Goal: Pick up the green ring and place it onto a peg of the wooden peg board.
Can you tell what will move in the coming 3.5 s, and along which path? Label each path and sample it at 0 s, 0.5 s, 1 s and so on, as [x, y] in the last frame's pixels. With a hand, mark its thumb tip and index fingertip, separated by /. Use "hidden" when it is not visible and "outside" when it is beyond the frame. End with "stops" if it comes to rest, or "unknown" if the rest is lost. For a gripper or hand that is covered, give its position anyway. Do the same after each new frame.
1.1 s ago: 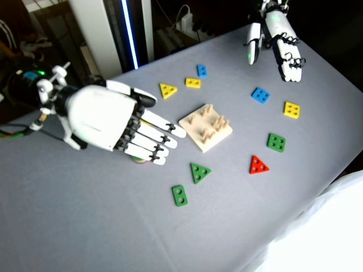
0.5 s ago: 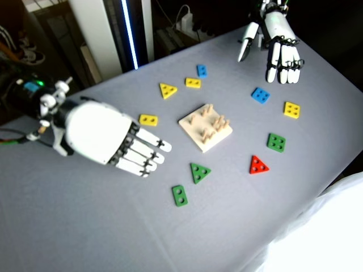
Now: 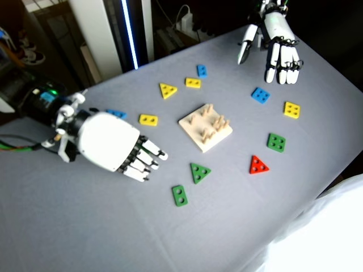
left robot hand: [135, 147]/[166, 158] [135, 151]/[155, 161] [137, 151]/[154, 160] [147, 140]/[164, 147] [172, 115]/[189, 118] [184, 110]/[200, 111] [187, 112]/[203, 113] [188, 113]/[204, 114]

